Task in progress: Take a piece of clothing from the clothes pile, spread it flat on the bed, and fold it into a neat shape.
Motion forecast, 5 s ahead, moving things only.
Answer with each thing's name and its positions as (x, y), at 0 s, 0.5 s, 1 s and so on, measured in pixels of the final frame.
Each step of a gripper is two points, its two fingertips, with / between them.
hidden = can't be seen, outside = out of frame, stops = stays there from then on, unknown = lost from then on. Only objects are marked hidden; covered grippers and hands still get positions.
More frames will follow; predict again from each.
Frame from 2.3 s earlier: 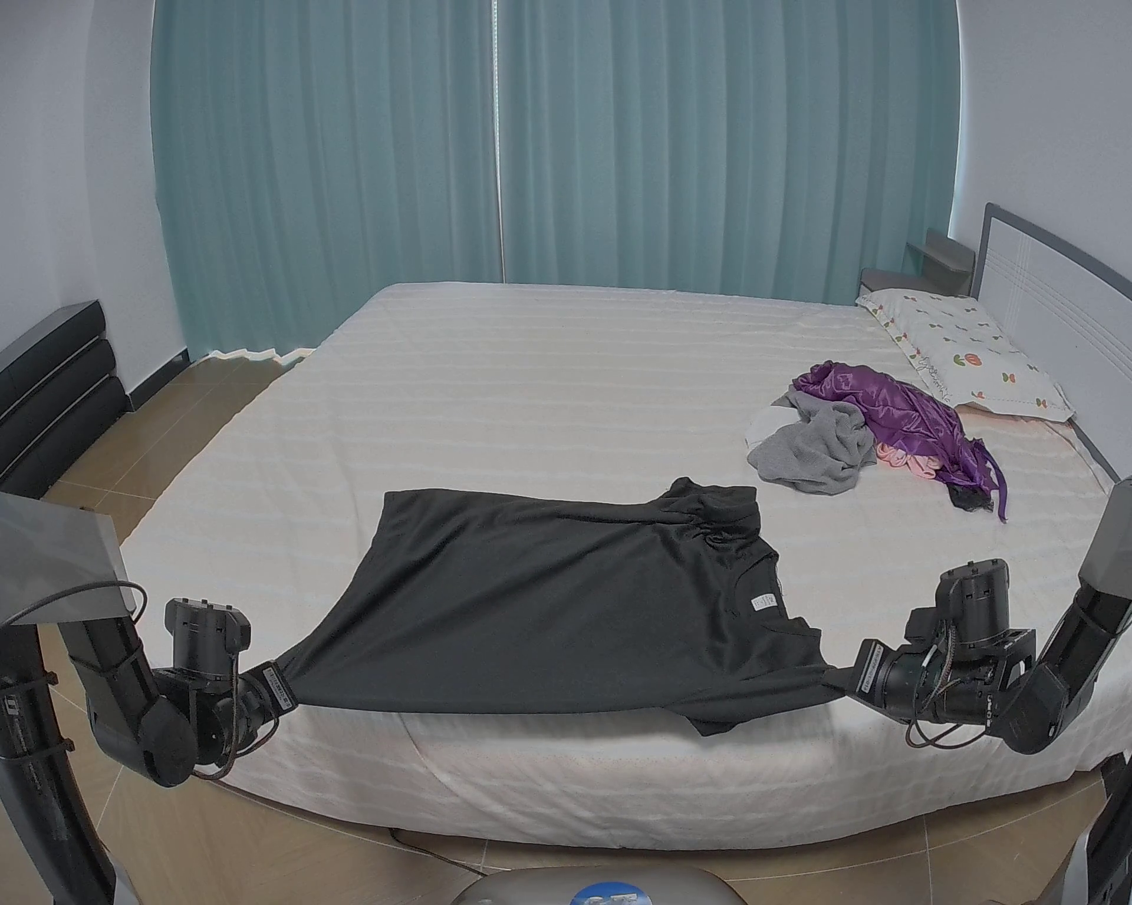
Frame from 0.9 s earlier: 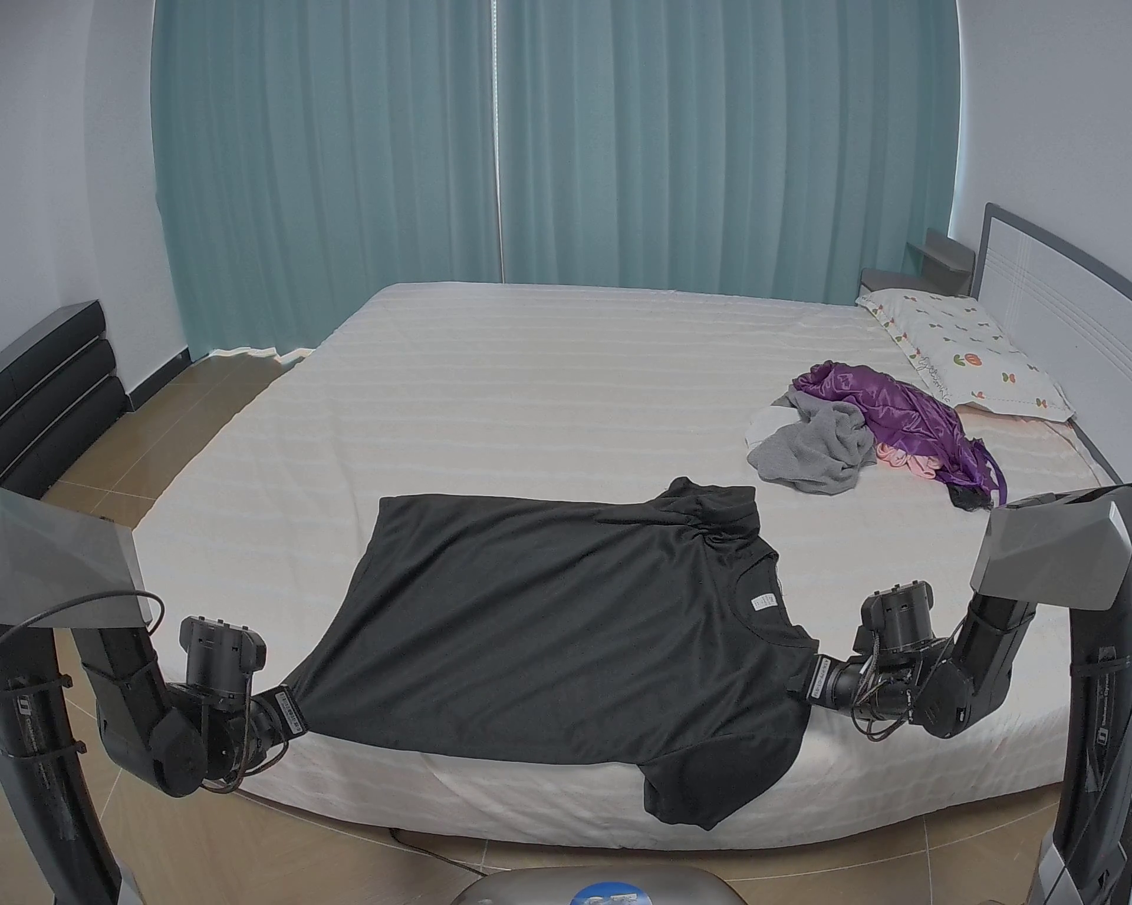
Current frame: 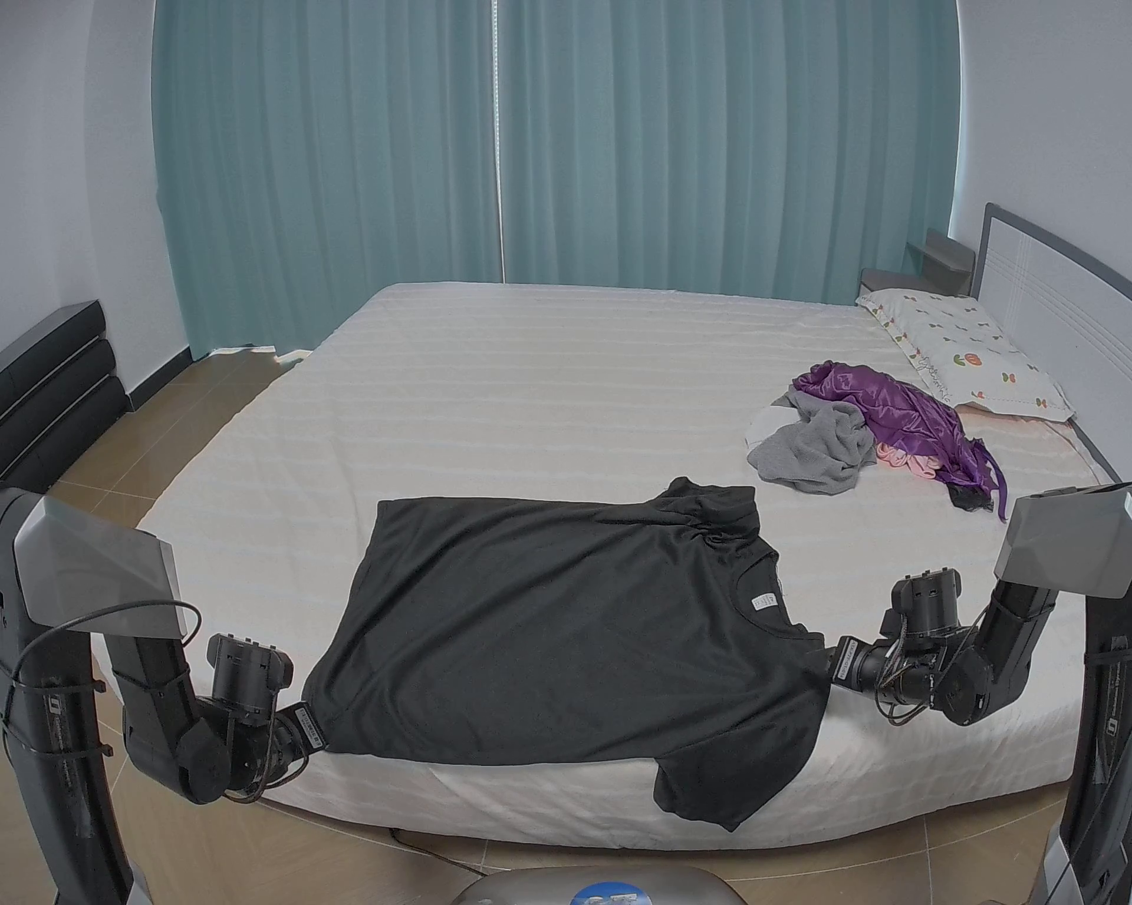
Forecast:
black T-shirt: (577, 642) (579, 642) (582, 642) (592, 659) (602, 677) (608, 688) (608, 689) (609, 693) (611, 704) stops
robot's left gripper: (279, 737)/(311, 724) (258, 720)/(323, 688) (259, 691)/(317, 646) (266, 687)/(320, 637) (276, 692)/(330, 643) (281, 690)/(334, 641) (311, 628)/(361, 576) (345, 588)/(393, 536) (352, 578)/(401, 528) (376, 547)/(427, 503) (380, 552)/(428, 512)
robot's right gripper: (810, 661)/(846, 676) (793, 624)/(834, 676) (801, 621)/(835, 679) (804, 620)/(837, 678) (803, 618)/(836, 676) (801, 619)/(835, 677) (801, 621)/(834, 679) (796, 632)/(830, 689) stops

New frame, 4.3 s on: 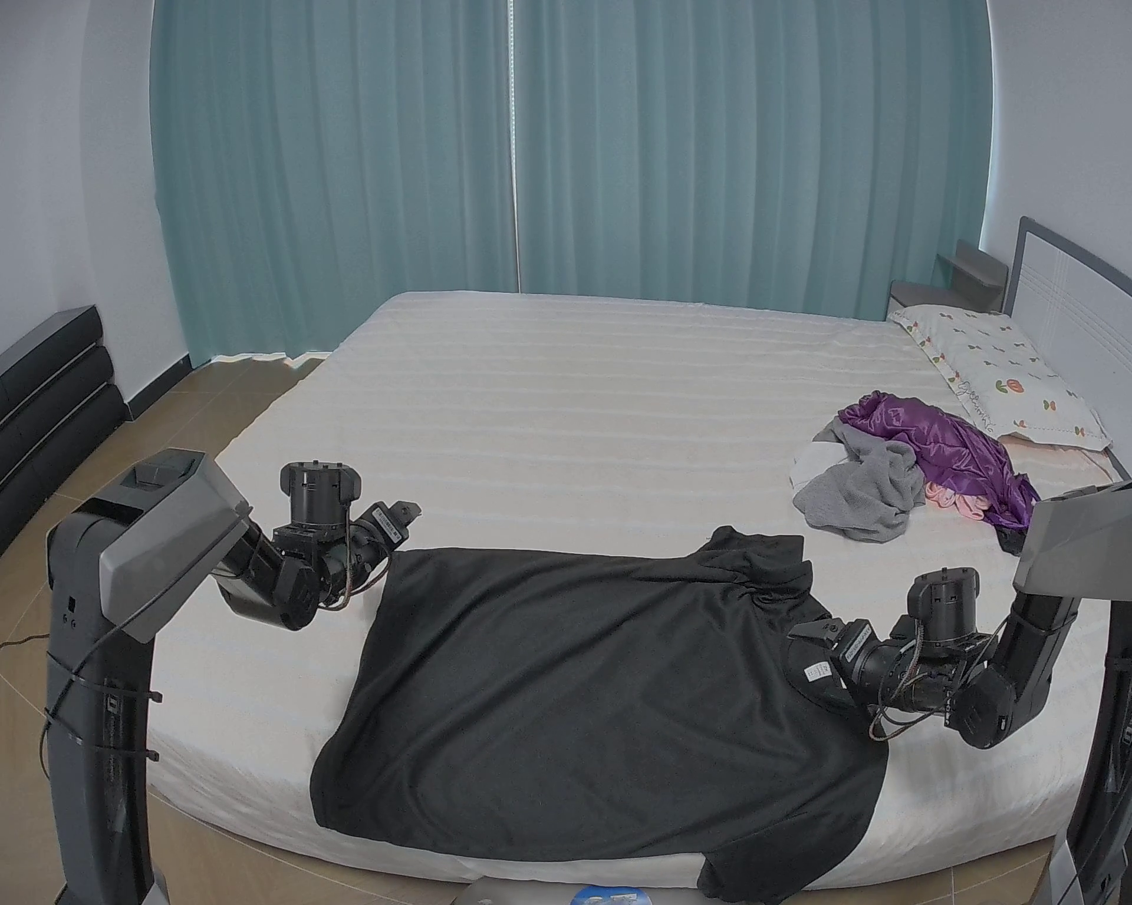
black T-shirt: (612, 712) (612, 712) (612, 712) (609, 709) (599, 700) (580, 695) (577, 696) (578, 696) (580, 693) (594, 666) (608, 641)
robot's left gripper: (364, 556)/(415, 511) (384, 551)/(434, 510) (382, 560)/(433, 523) (390, 519)/(393, 517) (359, 480)/(361, 477) (330, 474)/(332, 471) (333, 491)/(335, 489) (335, 497)/(337, 494) (337, 496)/(339, 493) (341, 484)/(343, 481) (347, 470)/(349, 467)
robot's right gripper: (794, 635)/(828, 691) (792, 637)/(827, 693) (789, 641)/(824, 696) (789, 628)/(824, 683) (786, 558)/(827, 602) (767, 545)/(814, 577) (744, 542)/(791, 573) (751, 553)/(771, 567) (768, 541)/(770, 542) (810, 480)/(812, 482) (830, 443)/(832, 445)

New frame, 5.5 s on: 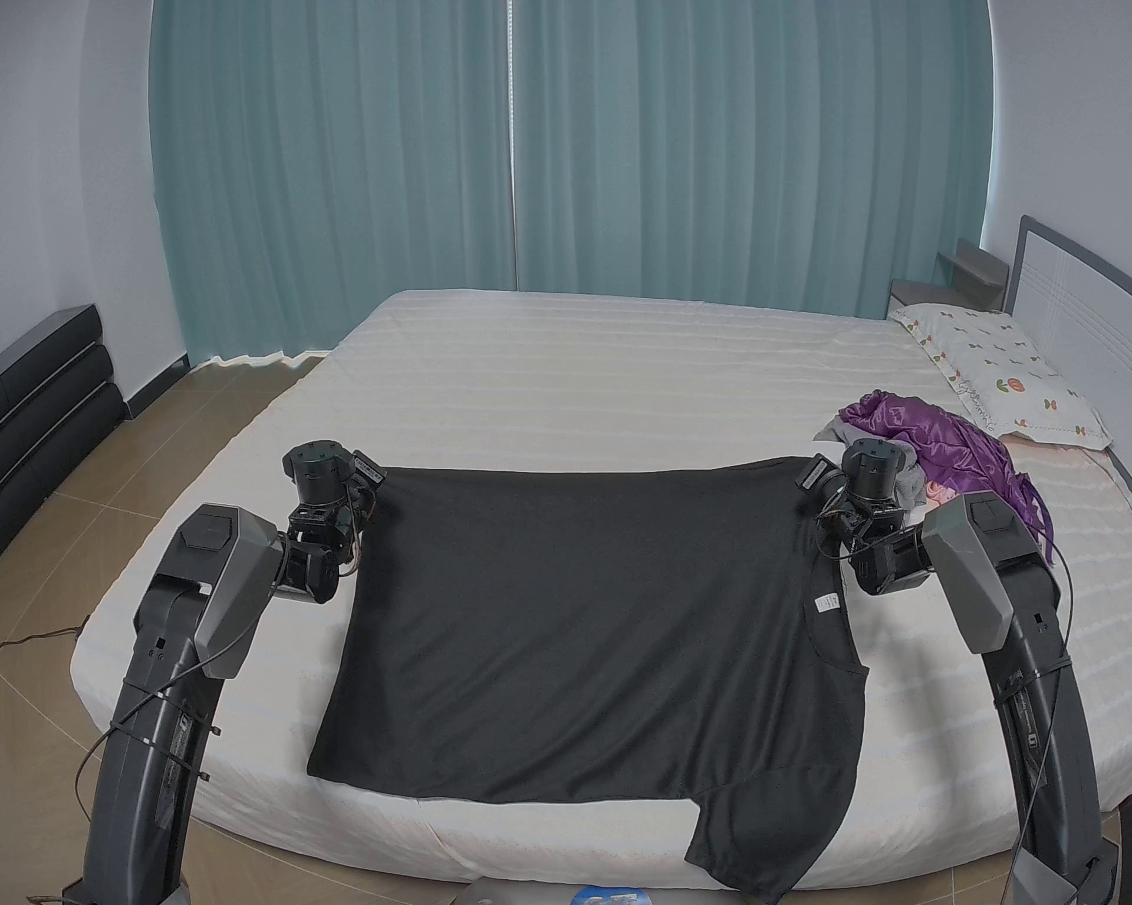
robot's left gripper: (355, 466)/(357, 464) (348, 449)/(351, 446) (344, 445)/(346, 442) (344, 476)/(362, 461) (333, 498)/(376, 460) (347, 504)/(389, 464) (384, 506)/(425, 465) (424, 519)/(466, 480) (403, 524)/(453, 495) (412, 533)/(445, 514) (401, 515)/(403, 514)
robot's right gripper: (822, 466)/(824, 468) (821, 477)/(824, 479) (824, 479)/(826, 481) (811, 497)/(821, 504) (809, 469)/(854, 502) (826, 511)/(867, 551) (858, 587)/(888, 637) (879, 626)/(897, 686) stops

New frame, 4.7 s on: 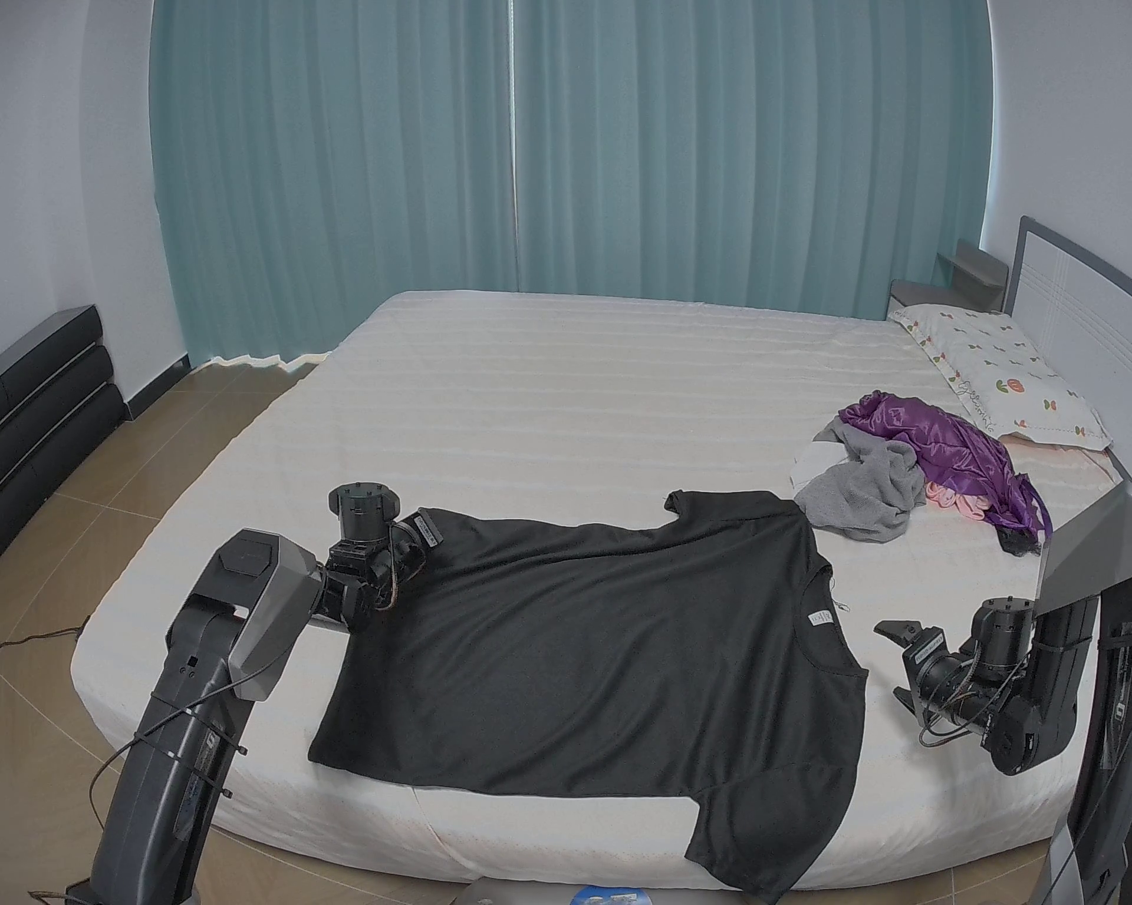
robot's left gripper: (418, 523)/(421, 521) (400, 515)/(402, 513) (395, 533)/(443, 505) (419, 526)/(422, 524) (395, 511)/(399, 509) (379, 503)/(383, 501) (380, 506)/(386, 502) (354, 512)/(399, 476) (340, 536)/(385, 491) (326, 644)/(373, 593) (326, 690)/(377, 643)
robot's right gripper: (880, 629)/(898, 690) (881, 629)/(899, 690) (881, 630)/(899, 691) (880, 630)/(898, 691) (881, 630)/(899, 691) (881, 630)/(899, 691) (880, 631)/(898, 692) (880, 632)/(898, 693) (879, 633)/(897, 694) (855, 643)/(882, 698) (807, 679)/(848, 720)

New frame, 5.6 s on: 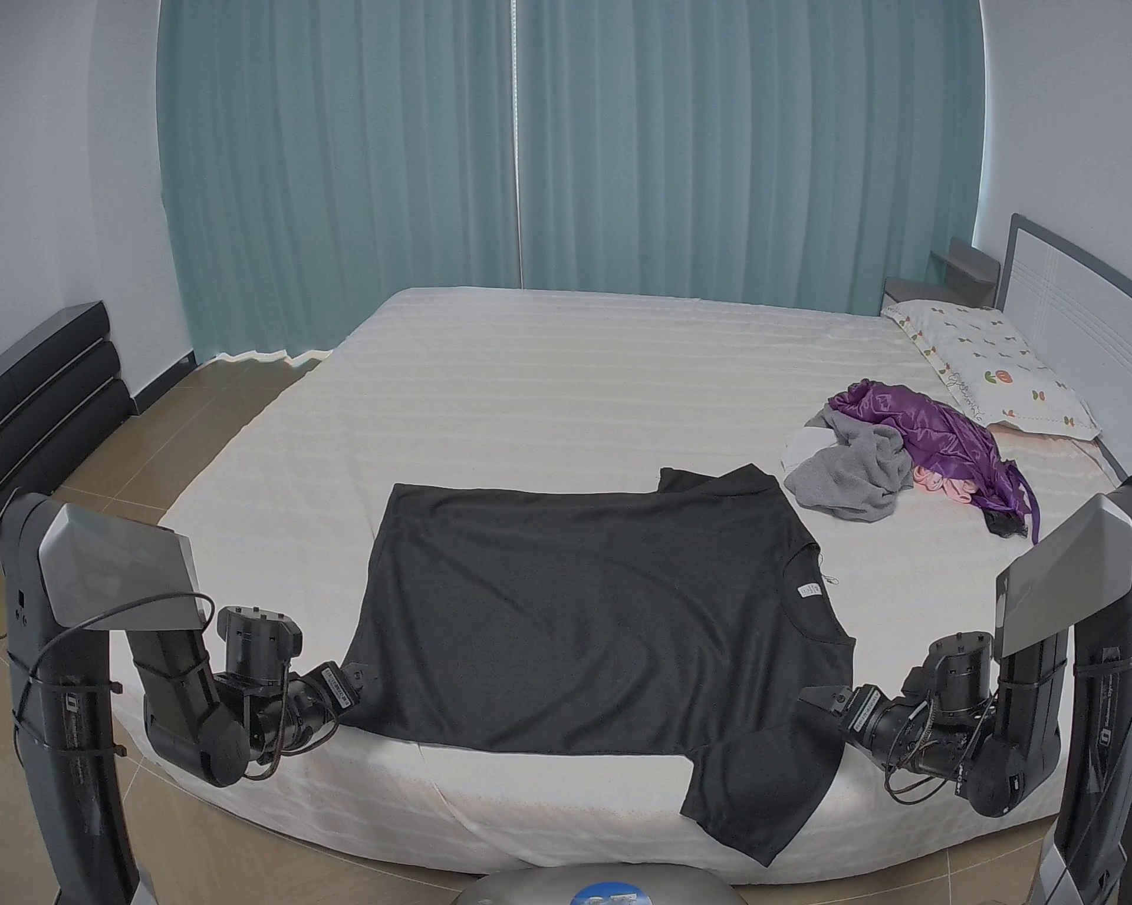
robot's left gripper: (313, 706)/(372, 671) (334, 702)/(353, 692) (336, 705)/(339, 703) (332, 715)/(336, 713) (318, 731)/(322, 730) (306, 742)/(310, 741) (300, 741)/(304, 741) (283, 746)/(341, 732) (290, 734)/(355, 728) (318, 743)/(385, 747) (328, 743)/(369, 745)
robot's right gripper: (805, 695)/(848, 735) (806, 715)/(854, 746) (795, 728)/(846, 752) (845, 743)/(848, 744) (862, 743)/(864, 744) (862, 744)/(865, 745) (861, 747)/(864, 748) (835, 758)/(874, 766) (825, 749)/(880, 765) stops

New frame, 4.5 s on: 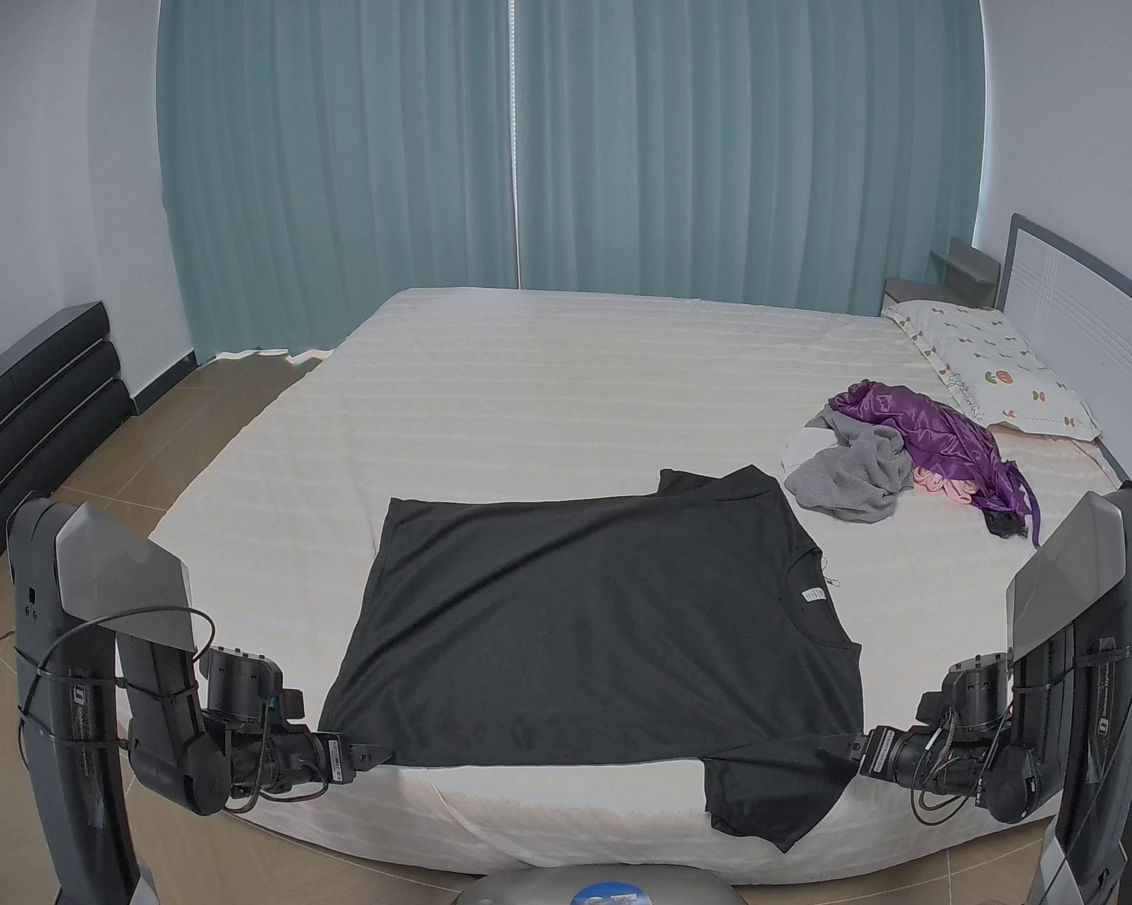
robot's left gripper: (318, 743)/(385, 747) (328, 743)/(369, 745) (336, 738)/(341, 738) (331, 724)/(335, 723) (327, 722)/(331, 721) (328, 720)/(332, 718) (330, 722)/(334, 721) (330, 723)/(335, 722) (331, 723)/(335, 721) (326, 721)/(330, 719) (311, 713)/(315, 712)
robot's right gripper: (825, 744)/(879, 760) (825, 742)/(879, 759) (821, 742)/(876, 759) (817, 722)/(858, 737) (843, 689)/(846, 691) (815, 670)/(843, 683) (807, 726)/(857, 738) (796, 742)/(847, 751) (820, 741)/(824, 742) (846, 738)/(849, 739) (866, 743)/(869, 744)

